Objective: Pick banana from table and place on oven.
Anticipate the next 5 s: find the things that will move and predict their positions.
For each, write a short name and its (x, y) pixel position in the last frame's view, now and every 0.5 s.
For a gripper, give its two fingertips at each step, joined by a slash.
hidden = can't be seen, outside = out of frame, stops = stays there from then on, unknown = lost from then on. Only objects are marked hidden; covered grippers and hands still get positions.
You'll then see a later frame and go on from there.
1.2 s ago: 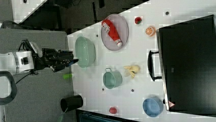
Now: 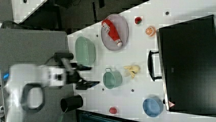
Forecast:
yellow plush peeled banana: (132, 70) (132, 70) (131, 71) (128, 71) (118, 69) (107, 66) (105, 64) (130, 65) (154, 67) (174, 65) (179, 61)
black two-finger robot gripper: (92, 68)/(100, 82) (108, 67)/(116, 79) (121, 67)/(129, 78) (126, 70)/(134, 79) (115, 68)/(121, 75) (104, 67)/(109, 72) (101, 67)/(105, 69) (125, 67)/(129, 71) (149, 67)/(153, 72) (164, 65)/(171, 74) (161, 60)/(173, 77)

